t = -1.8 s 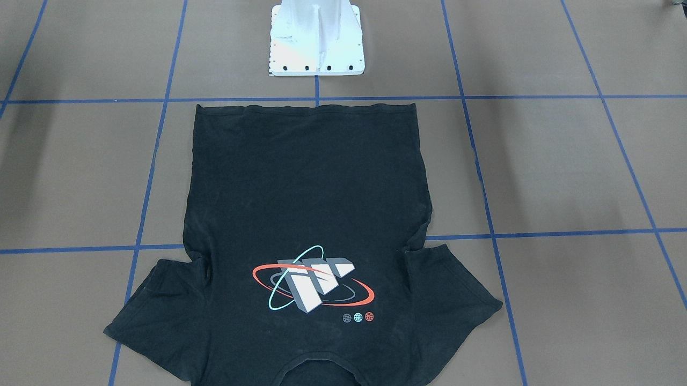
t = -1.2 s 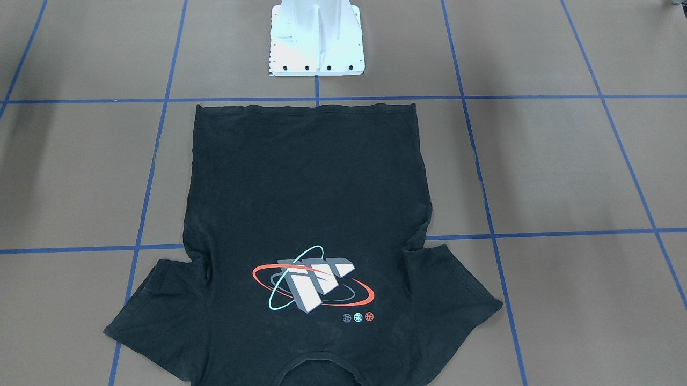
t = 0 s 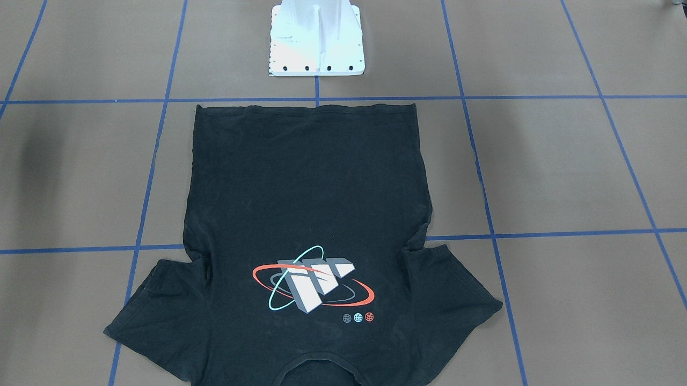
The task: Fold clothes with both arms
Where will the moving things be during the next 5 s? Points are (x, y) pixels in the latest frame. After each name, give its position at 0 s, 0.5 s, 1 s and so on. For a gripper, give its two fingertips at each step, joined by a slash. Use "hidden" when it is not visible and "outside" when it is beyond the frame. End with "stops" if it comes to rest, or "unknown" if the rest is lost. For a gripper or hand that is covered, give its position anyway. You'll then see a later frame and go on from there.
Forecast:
robot's right gripper: outside (25, 270)/outside (95, 298)/(50, 302) (117, 316)/(75, 319) (117, 325)/(83, 326) (122, 329)/(92, 328) (125, 331)/(100, 330) (122, 332)/(108, 332) (117, 335)/(116, 335) (166, 339)/(165, 339) (218, 336)/(217, 335)

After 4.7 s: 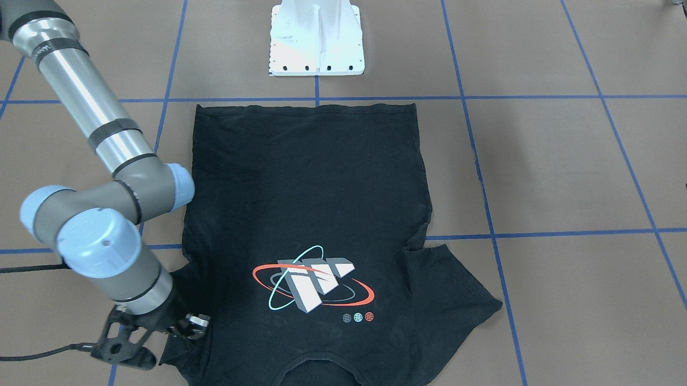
robot's left gripper: outside outside outside outside outside/(669, 198) (630, 248)/(586, 228) (566, 289)/(524, 276) (538, 313)/(497, 303) (530, 320)/(490, 310) (516, 318)/(486, 310) (504, 313)/(479, 305)
robot's right gripper: (192, 339)/(190, 339) (230, 334)/(229, 333) (251, 325)/(250, 325) (260, 324)/(248, 322) (252, 325)/(208, 319) (191, 315)/(141, 313) (74, 293)/(20, 299) (5, 269)/outside (2, 268)/outside (3, 269)/outside (11, 269)/outside

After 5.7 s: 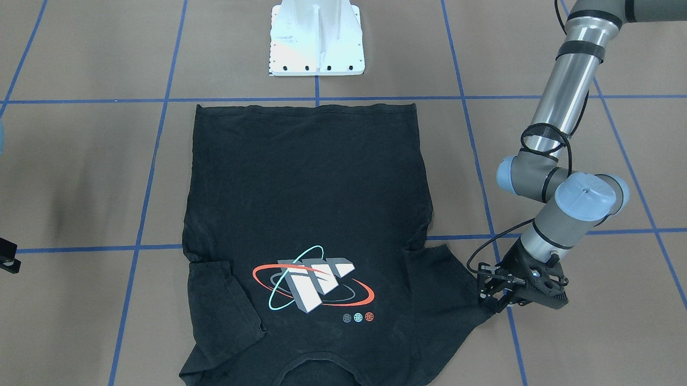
robot's left gripper: (495, 308)/(478, 302) (489, 306)/(483, 303) (484, 303)/(483, 303) (440, 302)/(440, 302) (376, 298)/(375, 298) (356, 301)/(355, 301) (350, 298)/(342, 299) (363, 276)/(325, 274) (400, 233)/(363, 226) (439, 175)/(407, 166) (439, 125)/(408, 117)
robot's right gripper: (17, 268)/outside (23, 269)/outside (24, 268)/outside (25, 268)/outside (26, 268)/outside (26, 268)/outside (29, 268)/outside (52, 266)/(1, 272) (104, 212)/(60, 211) (141, 146)/(101, 145) (155, 107)/(117, 106)

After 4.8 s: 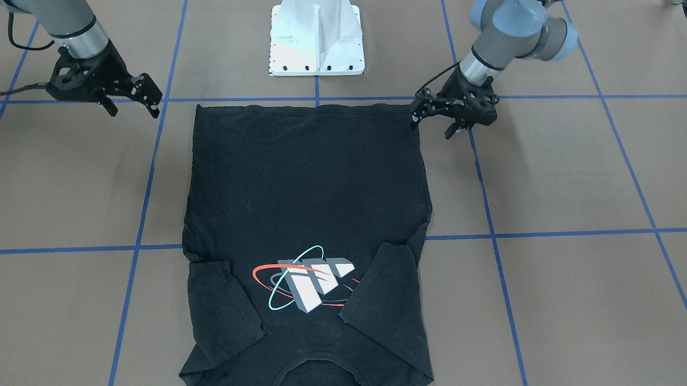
robot's left gripper: (444, 137)/(412, 129) (430, 112)/(400, 105) (426, 107)/(397, 102) (420, 110)/(397, 106) (416, 111)/(399, 108) (416, 111)/(401, 109) (416, 111)/(402, 108) (416, 111)/(403, 108) (418, 111)/(406, 109) (417, 110)/(407, 109) (412, 108)/(409, 108)
robot's right gripper: (156, 117)/(117, 115) (163, 100)/(126, 97) (171, 96)/(133, 93) stops

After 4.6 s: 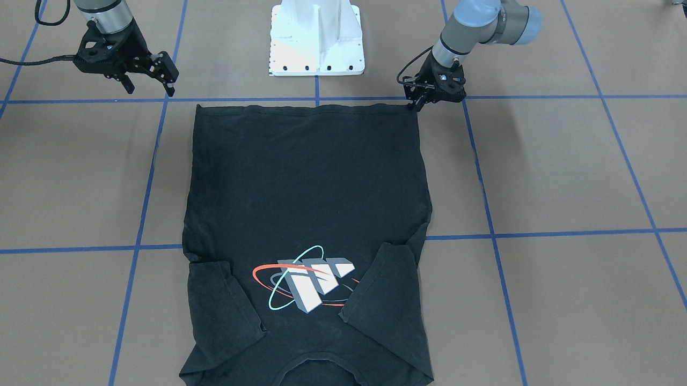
robot's left gripper: (417, 110)/(407, 109) (412, 108)/(410, 108) (411, 107)/(410, 107) (408, 104)/(407, 104) stops
robot's right gripper: (171, 95)/(134, 93) (171, 96)/(134, 93) (173, 96)/(136, 94) (193, 108)/(158, 106) (205, 116)/(172, 114) (205, 113)/(180, 112) (203, 111)/(187, 111) (204, 110)/(190, 110) (205, 109)/(193, 109) (199, 109)/(196, 109) (199, 107)/(199, 107)

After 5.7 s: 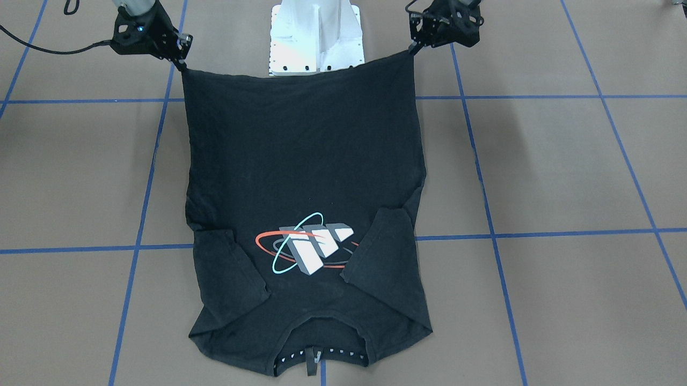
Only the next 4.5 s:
black printed T-shirt: (307, 214) (307, 197) (307, 181) (307, 194) (307, 208) (307, 221) (308, 230) (308, 234) stops
robot's left gripper: (410, 53)/(409, 53) (403, 19)/(402, 18) (403, 42)/(402, 42) (415, 78)/(414, 77) (418, 87)/(417, 87) (415, 124)/(414, 124) (430, 168)/(429, 168) (445, 197)/(444, 197) (449, 228)/(448, 228) (446, 256)/(445, 257)
robot's right gripper: (184, 70)/(184, 70) (189, 24)/(189, 24) (172, 51)/(172, 51) (156, 87)/(156, 87) (151, 104)/(151, 104) (164, 137)/(164, 137) (158, 170)/(158, 170) (146, 195)/(146, 195) (159, 227)/(159, 227) (165, 252)/(165, 252)

